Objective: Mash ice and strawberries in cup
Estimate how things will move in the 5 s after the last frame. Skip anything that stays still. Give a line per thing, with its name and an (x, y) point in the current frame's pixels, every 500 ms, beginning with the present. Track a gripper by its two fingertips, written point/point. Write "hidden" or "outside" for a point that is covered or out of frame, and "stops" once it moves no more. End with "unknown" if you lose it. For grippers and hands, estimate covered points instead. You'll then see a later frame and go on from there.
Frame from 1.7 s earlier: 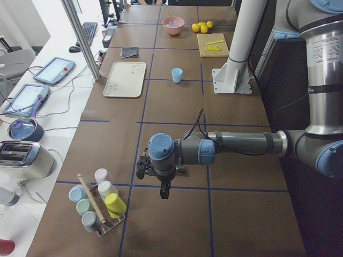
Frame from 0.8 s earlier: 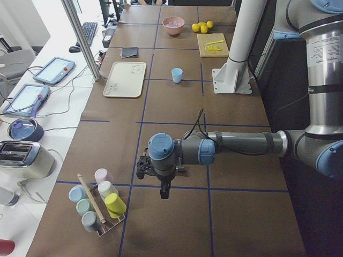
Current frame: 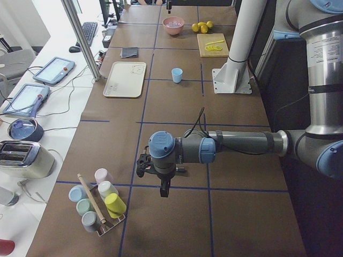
robot's right gripper: (168, 14)/(166, 10) (168, 22)/(167, 18) (169, 24)/(167, 20) (169, 25)/(168, 22) (169, 25)/(168, 23) (167, 22)/(166, 21) (163, 21)/(162, 20) (163, 40)/(163, 39) (171, 59)/(171, 58) (176, 71)/(176, 69) (177, 72)/(177, 70)

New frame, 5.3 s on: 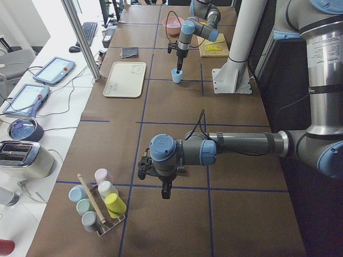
robot's right gripper: (178, 73)/(178, 68) (176, 71)/(175, 64) (171, 52)/(169, 46) (171, 34)/(168, 29) (173, 25)/(169, 20) (174, 24)/(170, 20) (174, 25)/(171, 21) (174, 26)/(171, 23) stops

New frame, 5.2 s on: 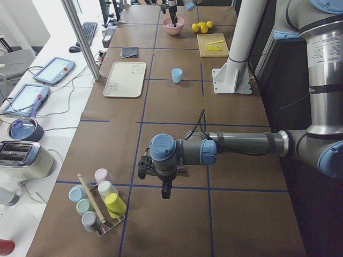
robot's right gripper: (174, 27)/(172, 24) (174, 27)/(173, 26) (171, 23)/(170, 22) (167, 32)/(167, 31) (174, 51)/(174, 50) (179, 64)/(179, 62) (179, 70)/(179, 68) (178, 72)/(178, 70) (177, 73)/(178, 66) (173, 64)/(173, 57) (171, 41)/(168, 35)

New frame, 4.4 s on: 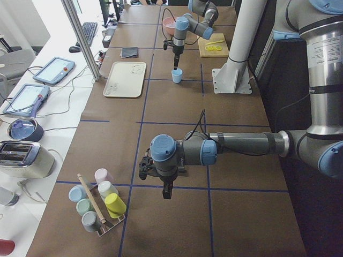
robot's right gripper: (175, 69)/(175, 62) (171, 47)/(170, 41) (170, 27)/(167, 22) (173, 21)/(169, 17) (173, 23)/(169, 18) (174, 23)/(170, 19) (174, 24)/(171, 20) (176, 25)/(173, 21) (175, 24)/(174, 23) (175, 23)/(174, 21) (171, 25)/(170, 24)

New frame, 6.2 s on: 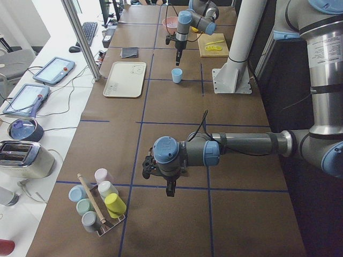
robot's left gripper: (173, 192)/(175, 172) (173, 192)/(175, 172) (173, 192)/(176, 172) (173, 192)/(176, 173) (173, 192)/(175, 172) (173, 192)/(175, 172) (173, 192)/(175, 172) (171, 189)/(174, 170) (161, 181)/(165, 163) (149, 175)/(155, 156) (152, 159)/(157, 143)
robot's right gripper: (177, 66)/(178, 64) (178, 69)/(178, 67) (177, 70)/(179, 63) (174, 67)/(176, 61) (163, 49)/(162, 43) (161, 28)/(159, 22) (170, 10)/(167, 6) (178, 4)/outside stops

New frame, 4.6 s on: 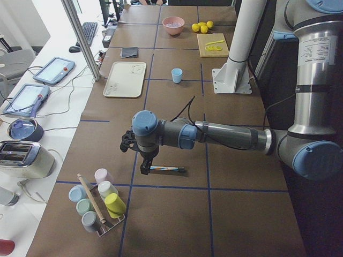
robot's left gripper: (148, 171)/(154, 153) (156, 156)/(159, 140) (164, 148)/(166, 135) (169, 147)/(170, 134) (170, 147)/(171, 135) (170, 144)/(171, 140) (169, 136)/(170, 132) (167, 114)/(167, 111) (174, 89)/(174, 87) (179, 73)/(179, 71) (178, 66)/(177, 64)

